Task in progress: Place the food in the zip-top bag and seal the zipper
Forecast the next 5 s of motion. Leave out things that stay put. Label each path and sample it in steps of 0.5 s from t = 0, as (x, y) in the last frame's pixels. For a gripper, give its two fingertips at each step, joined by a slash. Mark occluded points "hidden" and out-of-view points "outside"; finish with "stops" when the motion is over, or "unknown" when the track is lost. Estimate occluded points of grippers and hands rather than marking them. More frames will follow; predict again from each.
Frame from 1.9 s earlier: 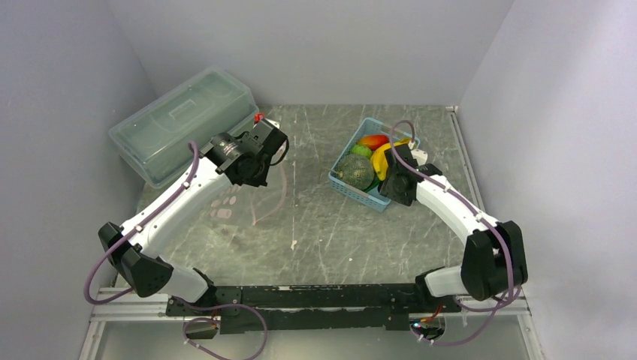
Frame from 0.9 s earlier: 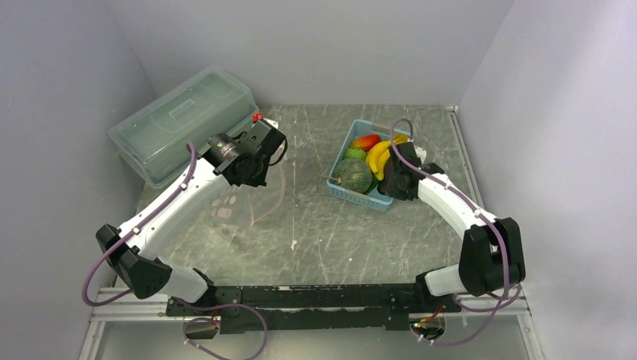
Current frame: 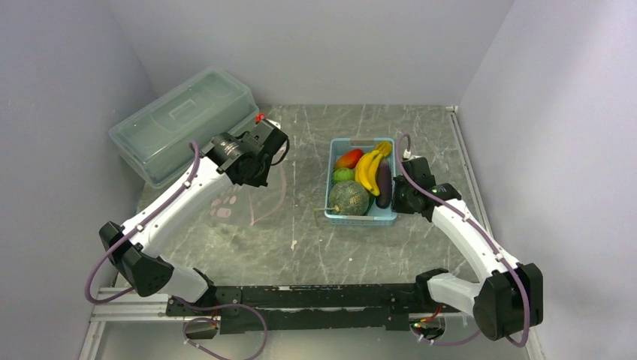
robot's right gripper: (394, 207)/(395, 207) (395, 213)/(395, 213) (385, 191)/(399, 193) (348, 173)/(362, 174) (326, 171)/(339, 171) (325, 179)/(333, 179) (331, 179)/(332, 179) (330, 180)/(334, 179) (329, 165)/(341, 164) (338, 191)/(350, 191) (339, 209)/(351, 212)

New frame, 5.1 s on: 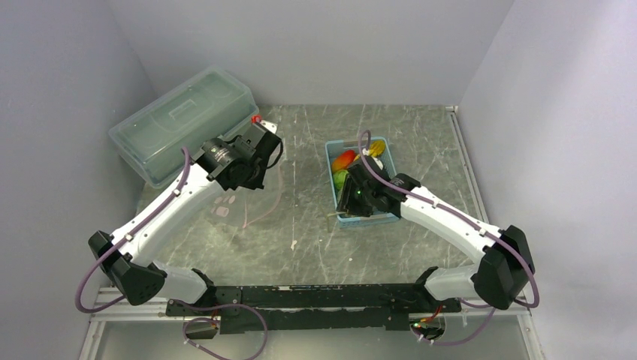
green netted melon: (357, 200) (357, 200) (357, 200) (357, 200) (357, 200) (358, 200) (360, 198) (361, 195) (355, 184) (332, 171) (306, 174)
robot's right gripper: (339, 208)/(349, 211) (337, 208)/(346, 211) (342, 211)/(350, 215) (341, 210)/(349, 214) (340, 210)/(345, 212) (339, 209)/(343, 211) (350, 210)/(351, 211) (363, 210)/(364, 210) (365, 198)/(365, 198) (348, 183)/(348, 183) (332, 183)/(332, 183)

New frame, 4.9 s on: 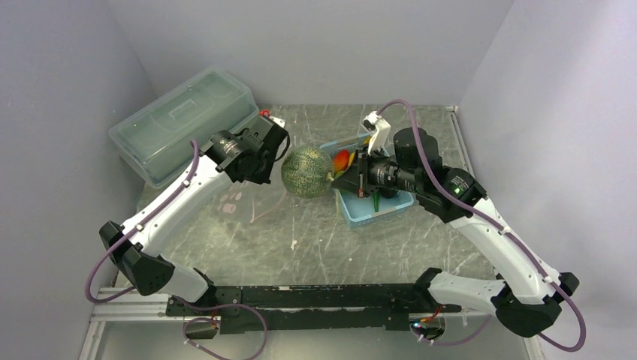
green netted melon: (307, 173) (300, 178) (298, 184) (298, 190) (297, 194) (295, 191) (290, 192) (294, 188) (287, 183) stops
clear zip-top bag: (253, 194) (254, 194) (255, 194) (256, 195) (256, 195) (256, 194) (260, 195) (276, 199) (277, 203) stops
robot's left gripper: (259, 176)/(259, 176) (263, 177)/(263, 177) (266, 176)/(266, 176) (273, 178)/(273, 178) (278, 180)/(278, 180) (276, 177)/(276, 177) (270, 178)/(270, 178) (275, 182)/(275, 182) (281, 195)/(281, 195) (280, 201)/(280, 201) (279, 202)/(279, 202)
robot's right gripper: (333, 182)/(334, 182) (324, 188)/(324, 188) (319, 205)/(319, 205) (320, 207)/(321, 206) (322, 210)/(322, 210) (320, 204)/(320, 204) (307, 203)/(307, 203) (297, 190)/(297, 190) (299, 171)/(300, 171) stops

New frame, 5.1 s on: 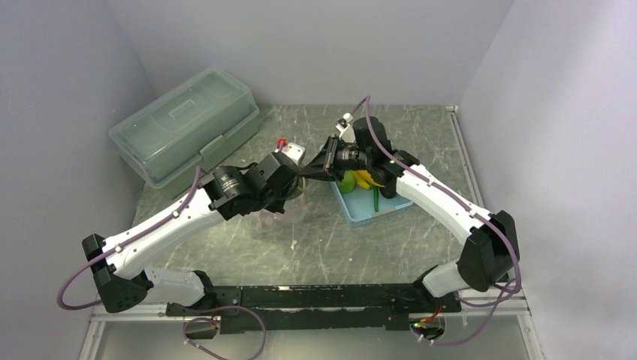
green netted melon: (284, 185) (282, 209) (284, 216) (286, 214) (287, 213) (287, 213) (287, 213) (288, 212) (292, 207) (289, 209) (285, 209)
robot's right gripper: (300, 173)/(301, 174) (301, 173)/(310, 179) (309, 172)/(318, 174) (325, 211)/(332, 210) (318, 233)/(325, 232) (309, 226)/(317, 224) (308, 227)/(313, 226) (311, 228)/(312, 228) (312, 211)/(312, 211) (305, 211)/(306, 211) (294, 211)/(306, 210)

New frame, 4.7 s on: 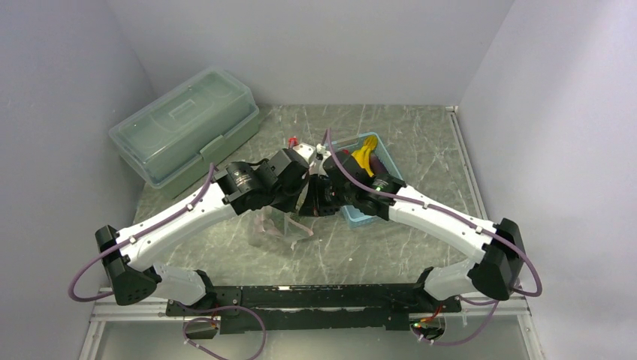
green netted melon: (288, 210) (282, 209) (276, 202) (270, 199) (271, 204) (274, 208) stops
clear zip-top bag: (284, 213) (285, 205) (280, 197) (273, 195) (276, 199) stops
small light-green fruit: hidden hidden (344, 181) (344, 181) (344, 181) (344, 181) (344, 181) (344, 181) (347, 183) (353, 188) (356, 191)
robot's left gripper: (294, 202)/(294, 202) (285, 193)/(285, 193) (265, 166)/(265, 166) (253, 162)/(253, 162) (268, 178)/(268, 178) (280, 183)/(280, 183) stops
robot's right gripper: (300, 213)/(302, 212) (297, 205)/(310, 203) (319, 184)/(335, 182) (343, 175)/(364, 173) (351, 166)/(376, 168) (355, 153)/(379, 158) (356, 142)/(376, 148) (358, 145)/(374, 150) (365, 147)/(371, 149) (369, 144)/(371, 145) (371, 132)/(374, 133)

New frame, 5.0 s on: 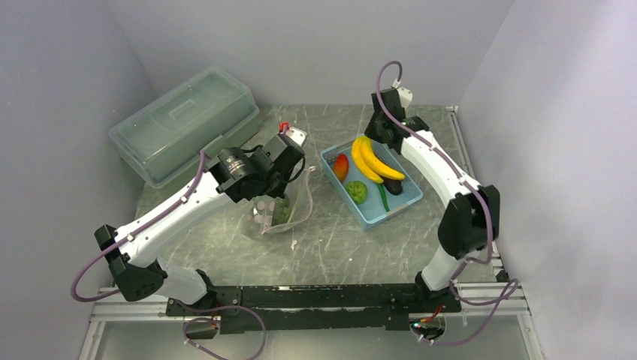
green netted melon: (273, 210) (272, 206) (270, 203) (270, 203) (270, 203) (271, 203) (279, 202) (288, 203) (292, 205) (292, 207) (293, 211)
yellow banana bunch: (373, 157) (363, 148) (350, 147) (343, 158) (329, 164) (317, 166) (310, 169) (304, 174) (300, 179) (296, 188) (296, 204)
clear zip-top bag: (279, 203) (279, 199) (279, 196) (279, 196) (280, 196) (280, 195) (286, 193) (292, 193) (295, 194) (294, 196) (294, 201)
robot's left gripper: (277, 185)/(277, 185) (276, 180)/(276, 180) (277, 175)/(277, 175) (279, 175)/(279, 175) (278, 173)/(278, 173) (280, 174)/(280, 174) (282, 170)/(282, 170) (284, 167)/(284, 167) (286, 169)/(286, 169) stops
robot's right gripper: (371, 132)/(374, 133) (362, 122)/(365, 123) (350, 121)/(351, 122) (339, 136)/(340, 136) (321, 147)/(320, 147) (325, 139)/(323, 139) (321, 138)/(319, 139) (312, 148)/(310, 149) (314, 149)/(314, 150) (303, 163)/(303, 164) (301, 180)/(301, 181)

